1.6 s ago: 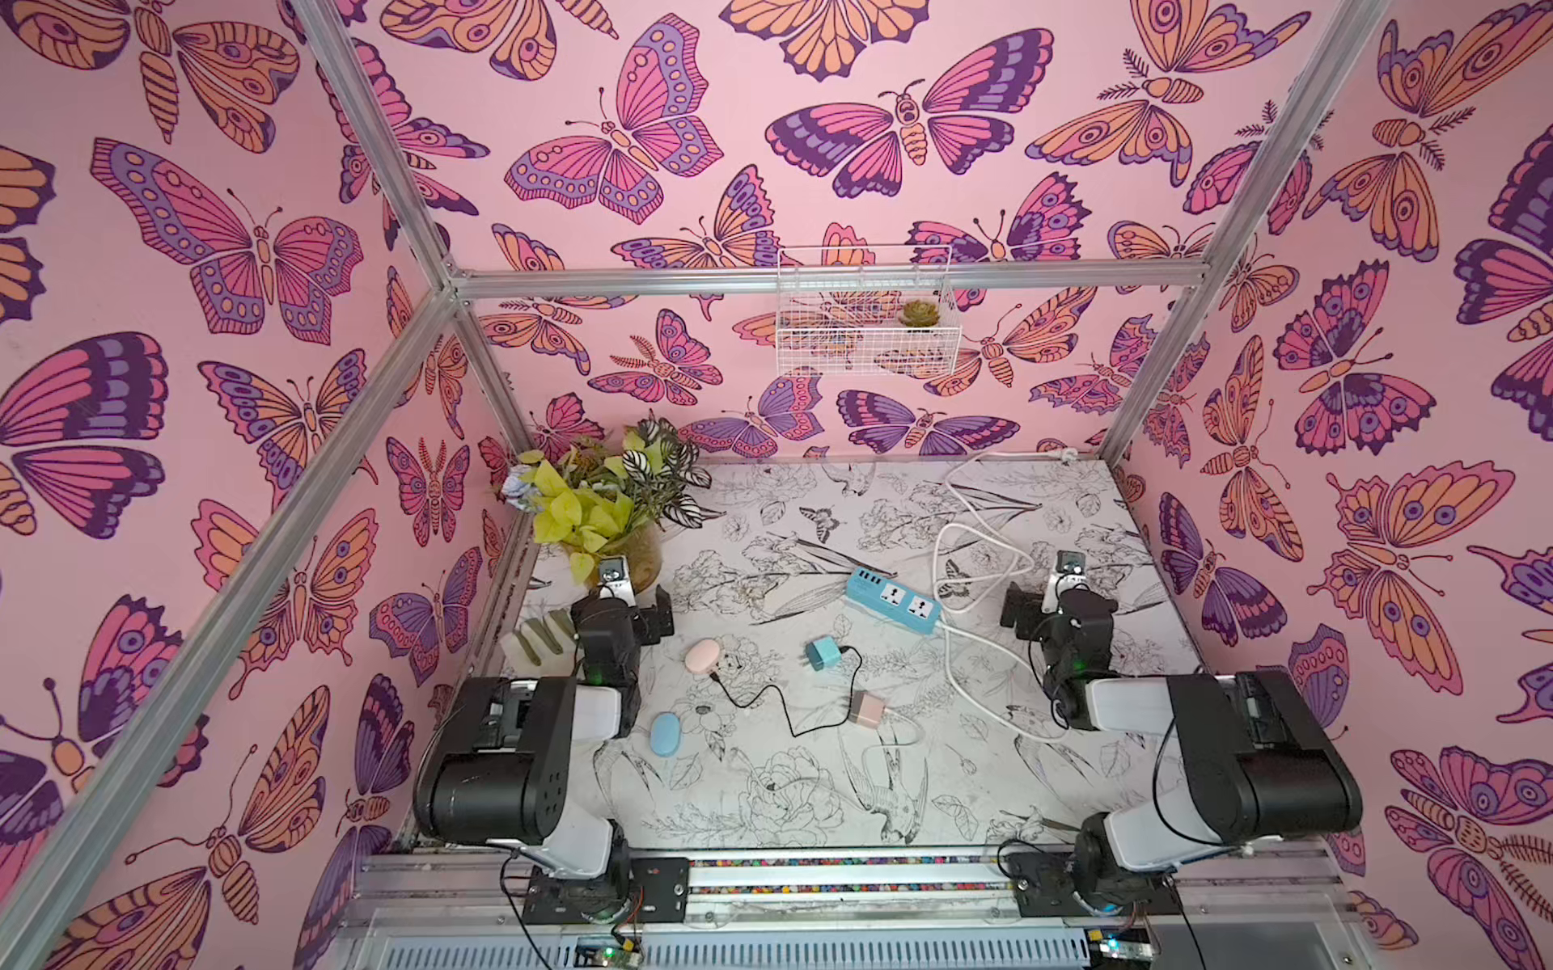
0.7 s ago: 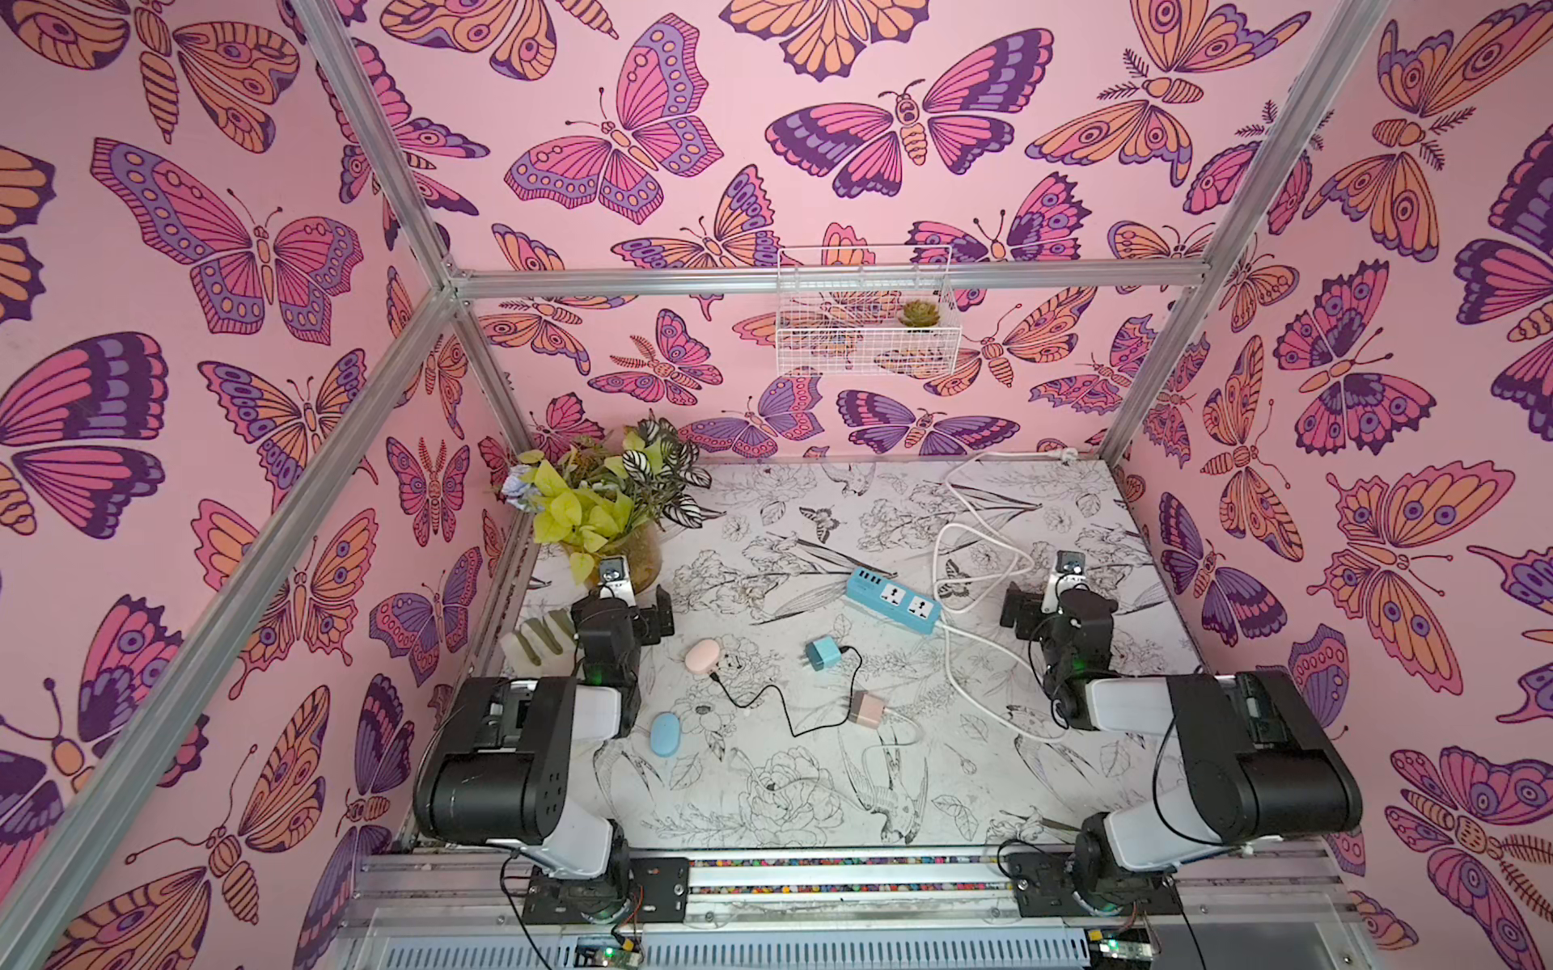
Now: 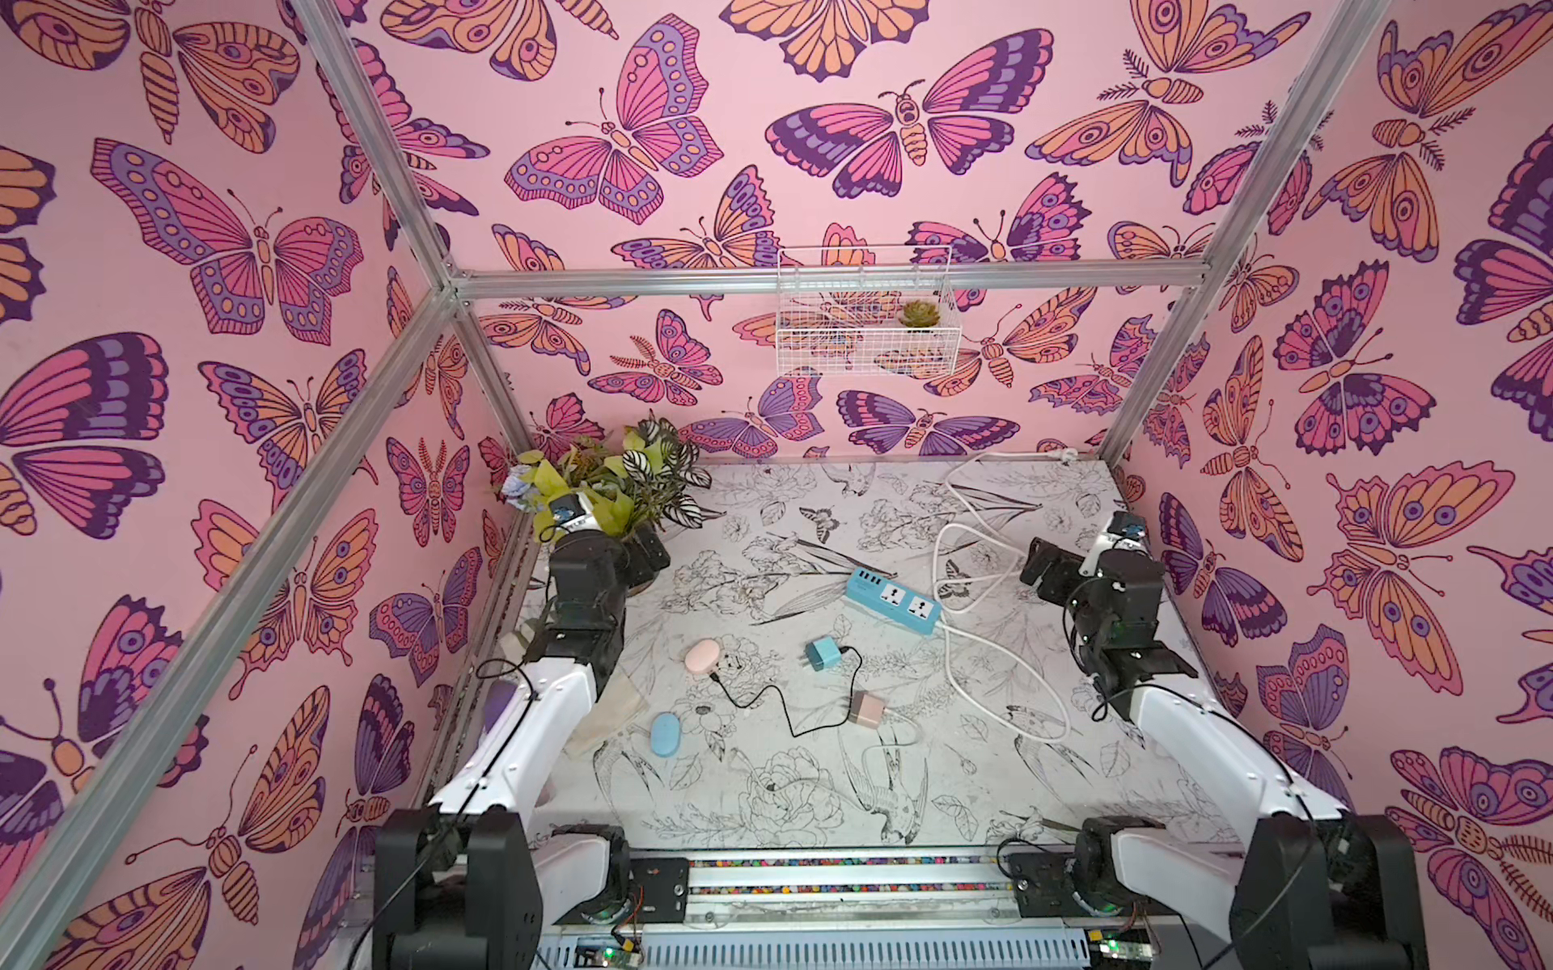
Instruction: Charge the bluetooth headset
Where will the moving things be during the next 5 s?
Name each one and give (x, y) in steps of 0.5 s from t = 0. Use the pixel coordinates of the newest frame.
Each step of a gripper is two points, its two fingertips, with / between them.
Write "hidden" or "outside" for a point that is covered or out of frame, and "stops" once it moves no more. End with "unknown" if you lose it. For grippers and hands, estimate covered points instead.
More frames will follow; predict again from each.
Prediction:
robot's left gripper: (593, 547)/(650, 523) (701, 604)/(737, 583) (783, 628)/(826, 617) (809, 607)/(856, 613) (805, 635)/(848, 650) (813, 643)/(847, 663) (815, 659)/(841, 676) (815, 662)/(834, 677) (830, 640)/(848, 661) stops
robot's right gripper: (1035, 542)/(1094, 563) (988, 574)/(1016, 602) (918, 629)/(953, 644) (921, 642)/(958, 655) (922, 655)/(959, 667) (919, 657)/(955, 671) (918, 658)/(954, 672) (914, 660)/(949, 675) (895, 636)/(916, 649) (876, 632)/(892, 644) (853, 632)/(865, 641)

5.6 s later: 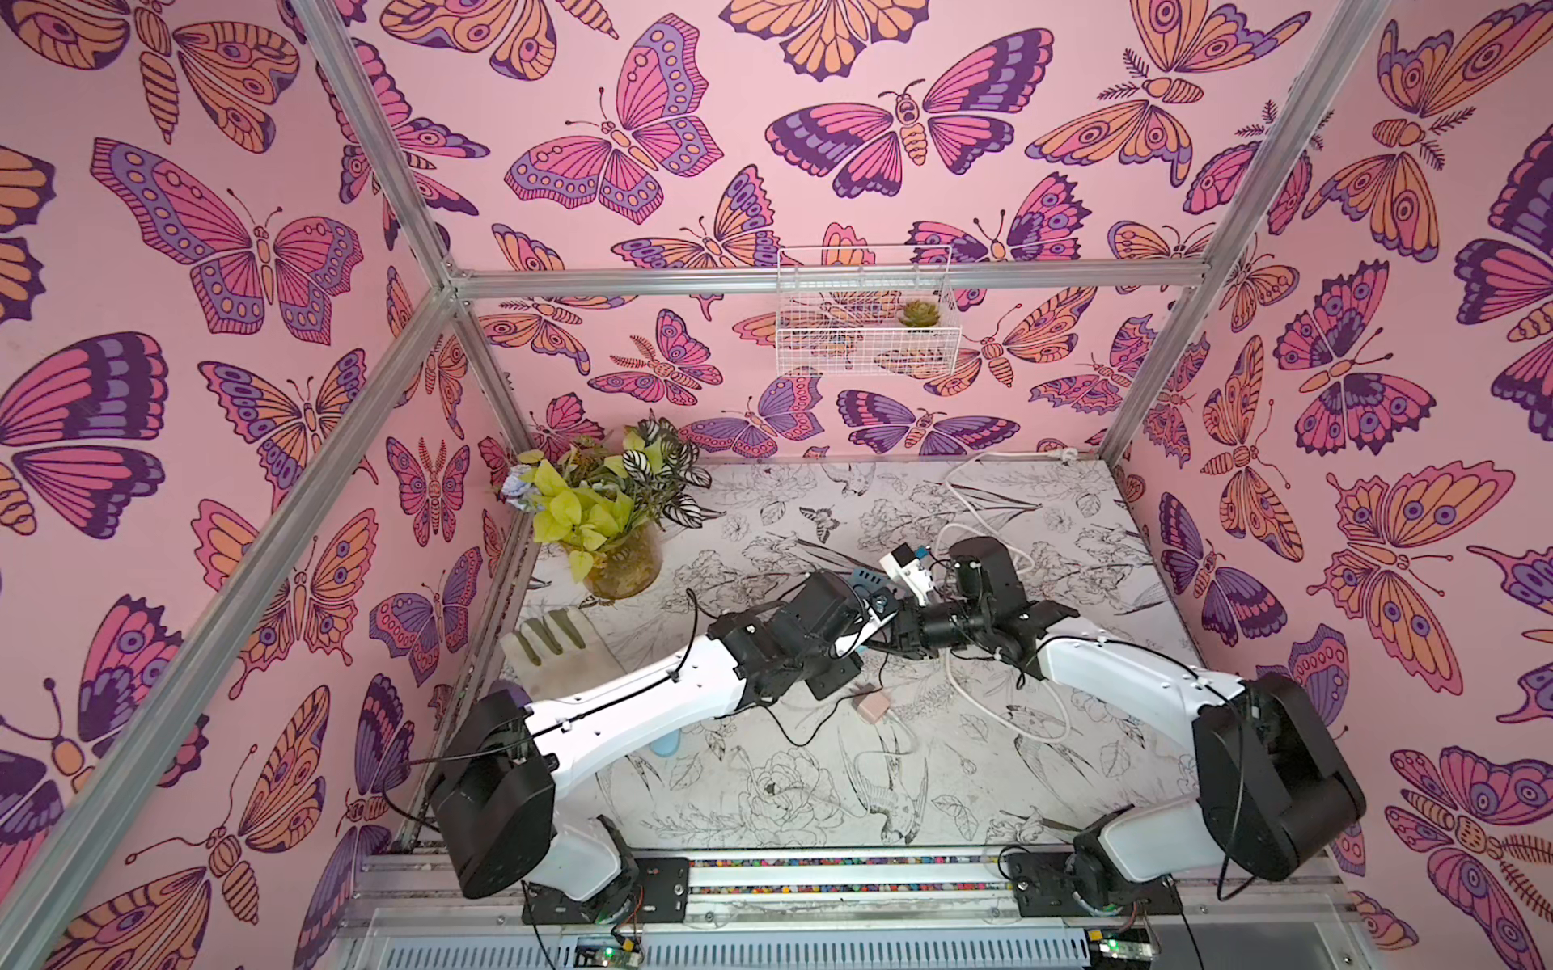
blue charger plug: hidden (859, 614) (861, 607) (874, 590) (896, 585) (904, 590) (905, 593) (906, 596) stops
black charging cable: (815, 703) (817, 700) (825, 693) (839, 680) (850, 667) stops
robot's left gripper: (837, 635)/(853, 660) (826, 631)/(853, 668) (787, 637)/(824, 665) (771, 631)/(812, 641) (779, 652)/(817, 657) (792, 660)/(828, 663) (801, 667)/(836, 668) stops
robot's right gripper: (849, 637)/(857, 641) (848, 631)/(855, 634) (850, 613)/(860, 613) (870, 590)/(883, 586) (891, 582)/(904, 574) (906, 584)/(918, 575) (895, 589)/(905, 579) stops

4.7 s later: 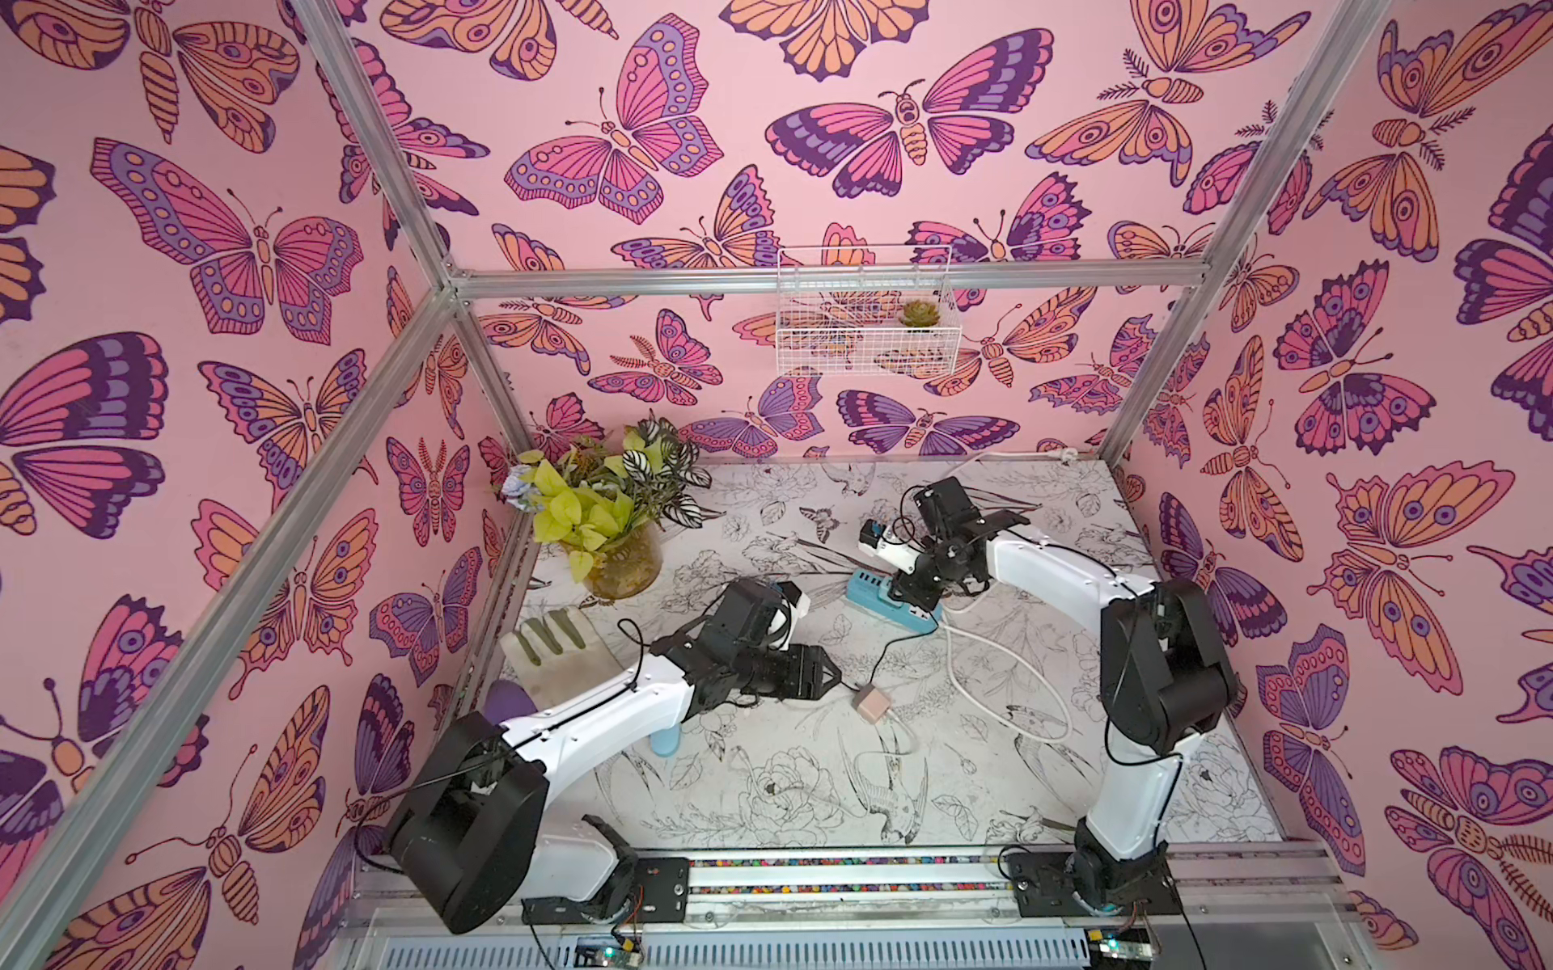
robot's left gripper: (807, 677)/(841, 678) (809, 676)/(842, 677) (809, 675)/(842, 677) (808, 678)/(841, 679) (806, 681)/(839, 682) (802, 682)/(835, 682) (778, 695)/(806, 693) (779, 690)/(805, 692) (781, 701)/(798, 705) (791, 703)/(795, 704) (792, 693)/(795, 694)
robot's right gripper: (891, 597)/(898, 584) (891, 597)/(898, 585) (890, 600)/(898, 588) (889, 599)/(897, 587) (889, 599)/(901, 584) (896, 565)/(916, 547) (876, 614)/(895, 598) (892, 661)/(912, 649) (885, 668)/(904, 656) (880, 668)/(899, 657) (874, 675)/(893, 666)

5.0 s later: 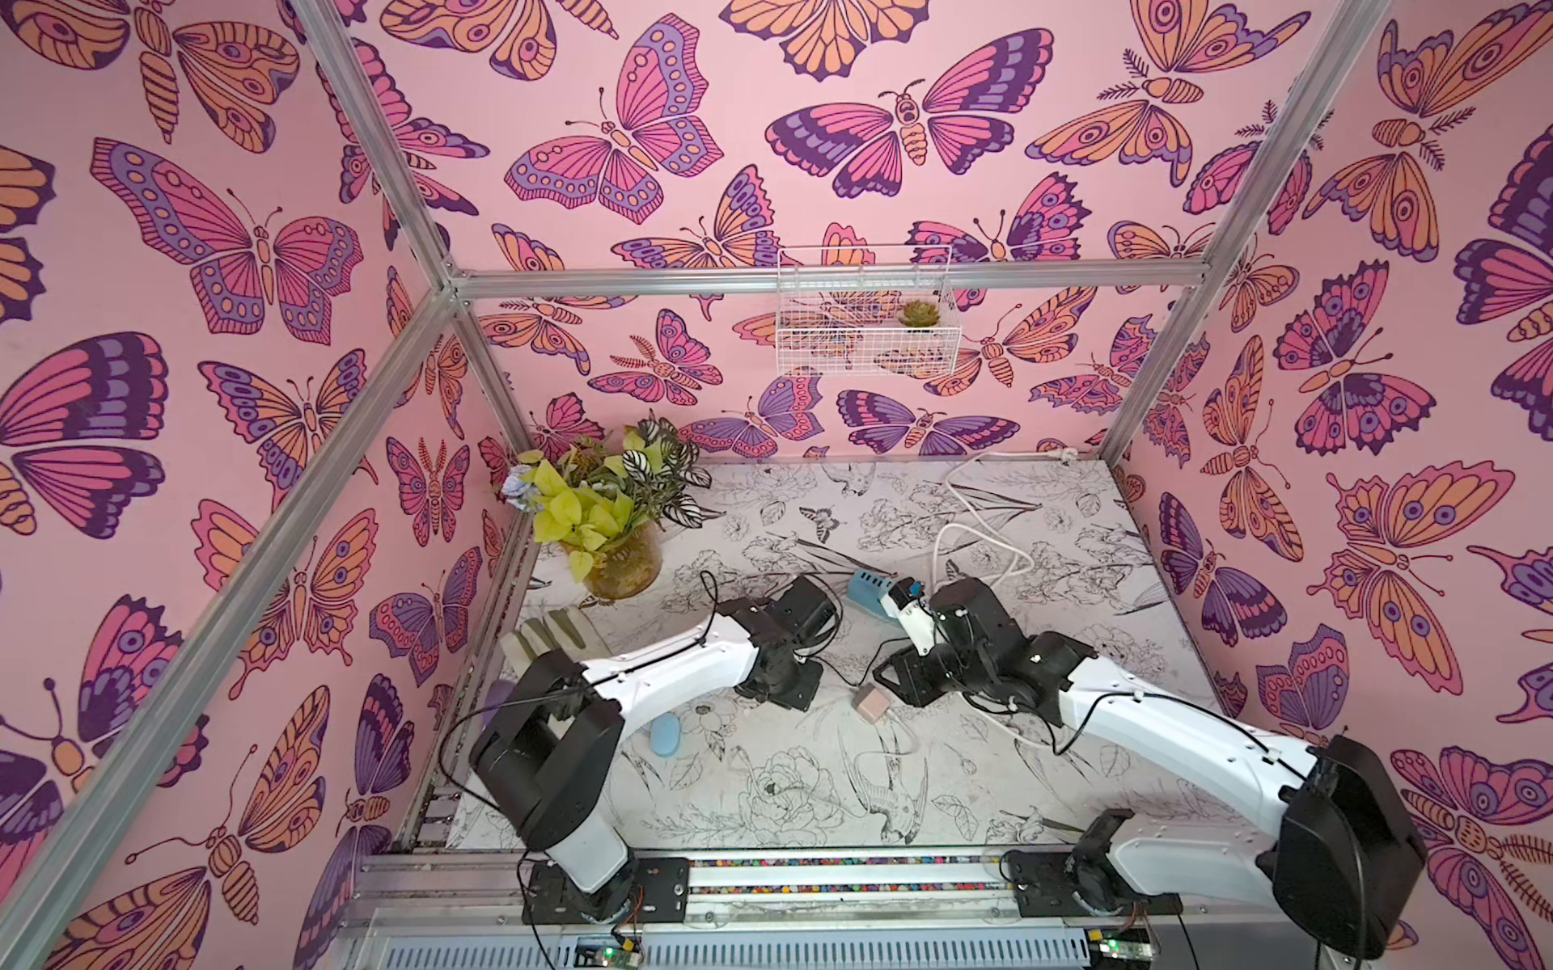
black charging cable: (859, 664) (865, 661) (870, 657) (874, 655) (876, 655) (878, 647) (879, 648) (880, 649) (885, 653) stops
robot's left gripper: (792, 693)/(795, 694) (814, 677)/(817, 678) (830, 676)/(832, 678) (830, 670)/(832, 672) (820, 665)/(838, 678) (816, 662)/(832, 673) (826, 661)/(829, 663) (823, 670)/(826, 672) (833, 683)/(835, 685) stops
robot's right gripper: (874, 675)/(893, 666) (854, 672)/(871, 669) (835, 650)/(843, 651) (834, 653)/(836, 654) (834, 654)/(834, 654) (834, 643)/(834, 643) (835, 639)/(836, 641) (871, 637)/(879, 632) (848, 633)/(852, 626) (841, 661)/(839, 652) (841, 671)/(840, 667)

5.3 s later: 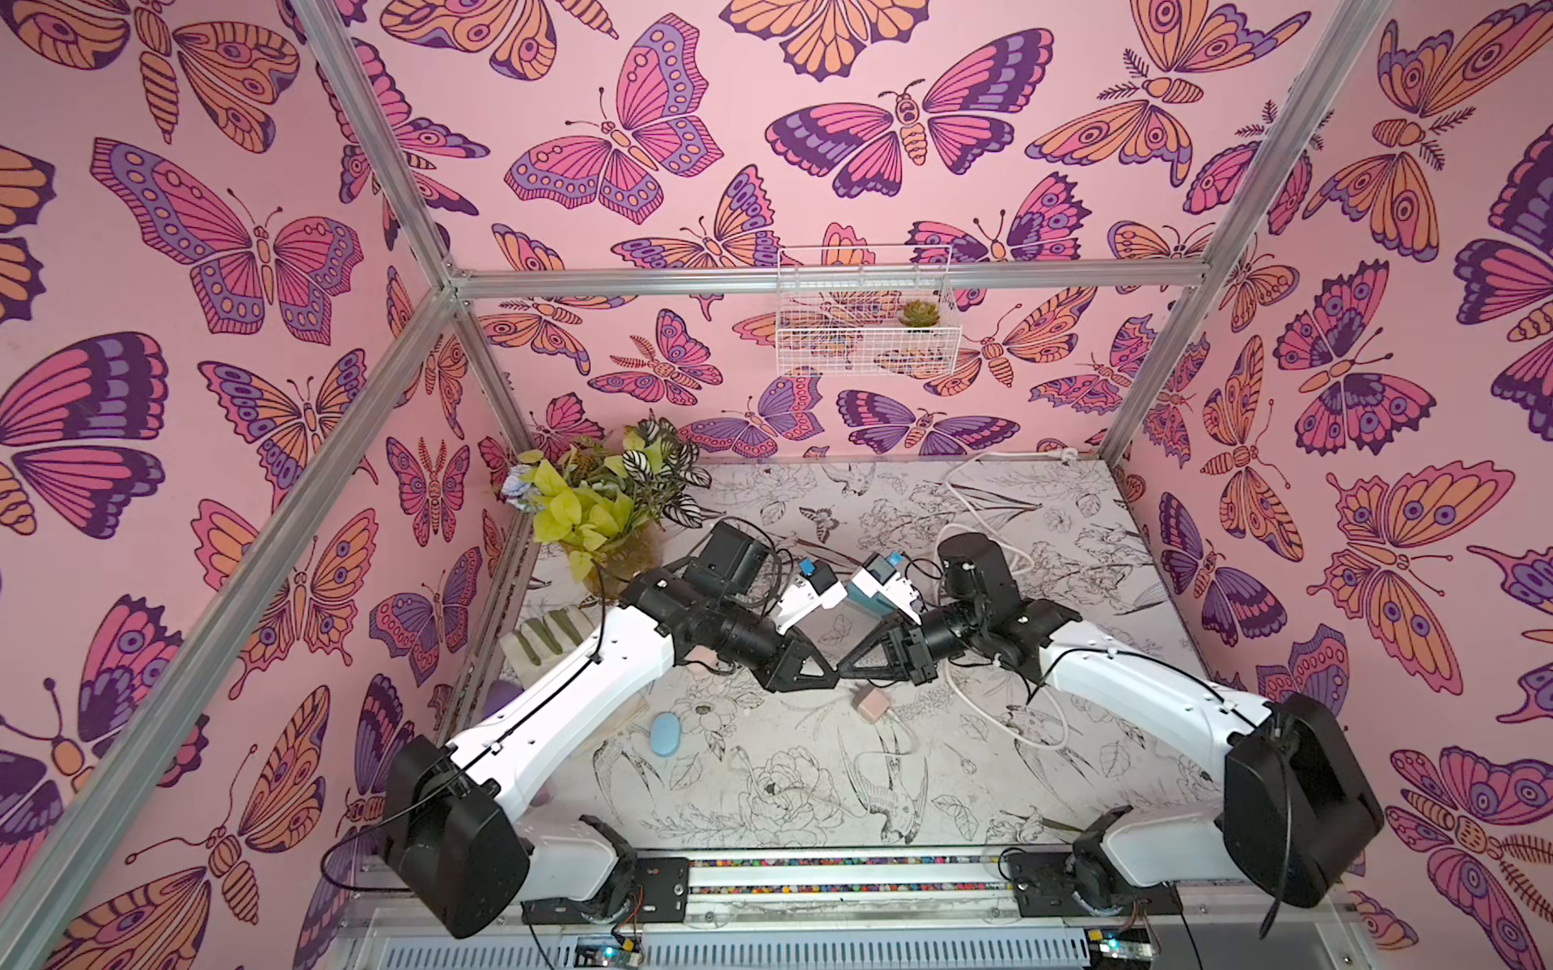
pink earbud case: (701, 655) (701, 655) (701, 655) hidden hidden hidden hidden hidden hidden hidden (774, 601)
robot's left gripper: (835, 681)/(836, 683) (803, 652)/(826, 668) (742, 631)/(782, 635) (709, 651)/(754, 635) (689, 668)/(729, 639) (681, 686)/(721, 650) (685, 675)/(724, 639) (691, 675)/(719, 649) (703, 663)/(729, 637) (740, 633)/(760, 602) (780, 612)/(790, 577)
robot's right gripper: (840, 672)/(839, 671) (840, 663)/(840, 662) (848, 641)/(849, 640) (842, 643)/(843, 642) (816, 666)/(817, 665) (807, 679)/(808, 677) (807, 681)/(808, 679) (808, 684)/(809, 682) (811, 678)/(813, 676) (818, 640)/(820, 639) (812, 610)/(814, 609)

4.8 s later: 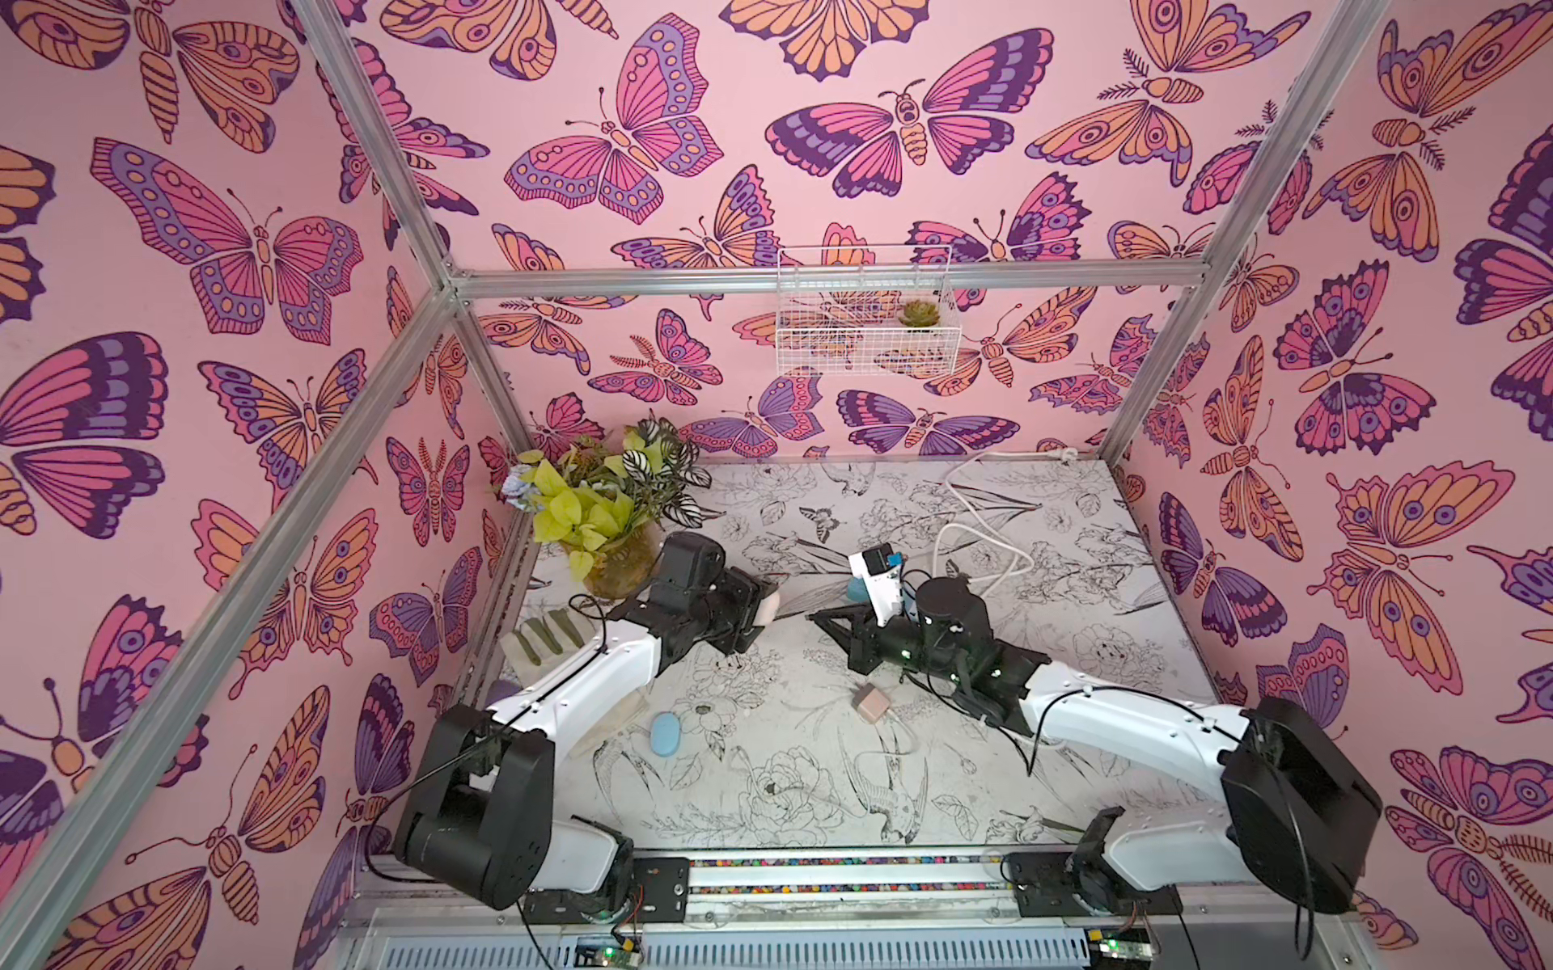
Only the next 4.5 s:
pink earbud case: (764, 609) (789, 590) (797, 585) (799, 582) (800, 576) stops
robot's left gripper: (764, 624)/(776, 589) (797, 602)/(804, 566) (804, 599)/(808, 563) (805, 596)/(808, 560) (810, 591)/(812, 555) (813, 587)/(814, 552) stops
robot's right gripper: (816, 618)/(818, 616) (812, 598)/(814, 597) (824, 587)/(826, 586) (824, 585)/(826, 584) (825, 583)/(827, 582) stops

